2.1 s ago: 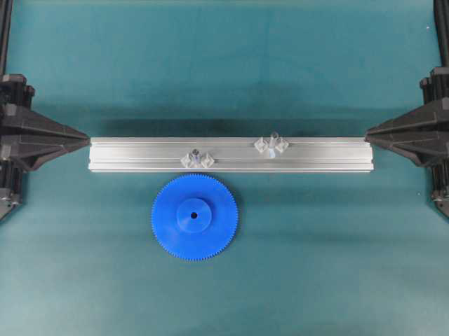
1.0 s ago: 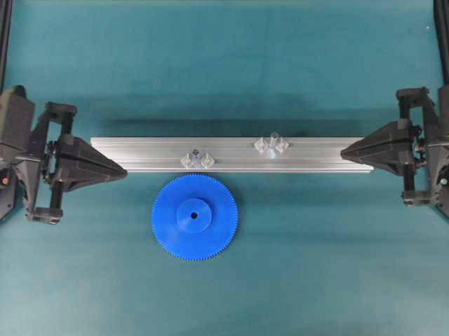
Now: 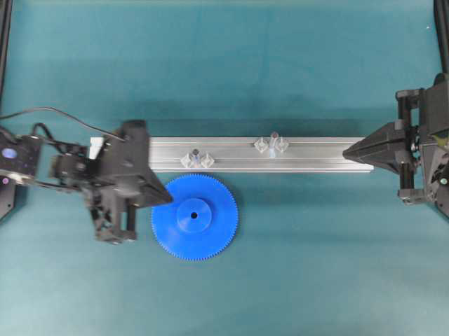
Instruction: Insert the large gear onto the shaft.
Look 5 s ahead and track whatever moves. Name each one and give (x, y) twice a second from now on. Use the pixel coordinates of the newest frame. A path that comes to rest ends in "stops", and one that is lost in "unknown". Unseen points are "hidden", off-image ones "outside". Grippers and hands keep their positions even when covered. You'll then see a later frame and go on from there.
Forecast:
robot's left gripper: (155, 197) (181, 206) (185, 209) (191, 211) (192, 213) (193, 213) stops

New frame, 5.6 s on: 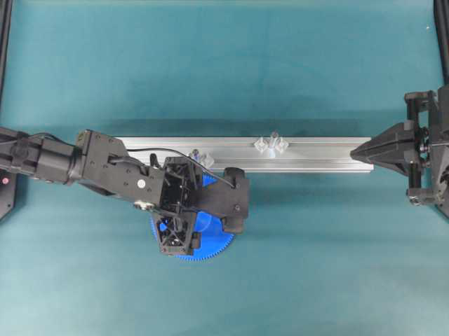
large blue gear: (194, 217) (194, 217) (194, 217) (194, 217) (190, 216) (192, 212) (215, 197) (242, 173) (258, 158) (264, 151) (270, 144)
robot's left gripper: (193, 215) (193, 216) (189, 215) (188, 215) (188, 215) (193, 210) (216, 187) (238, 161) (258, 149) (268, 131) (272, 135)

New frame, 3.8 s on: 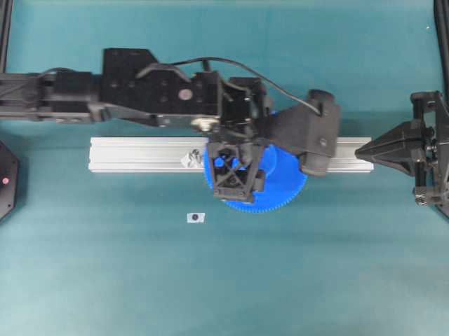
large blue gear: (255, 161) (261, 154) (267, 146) (272, 142) (275, 143) (278, 143) (278, 141) (276, 137) stops
robot's left gripper: (251, 151) (261, 135) (270, 136) (272, 137) (277, 138) (279, 136) (276, 130) (272, 122) (268, 123) (269, 123) (272, 122)

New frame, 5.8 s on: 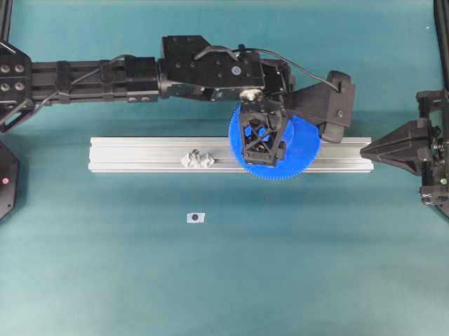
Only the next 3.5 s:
robot's left gripper: (274, 125) (280, 120) (282, 119) (280, 124) (287, 114) (285, 115) stops

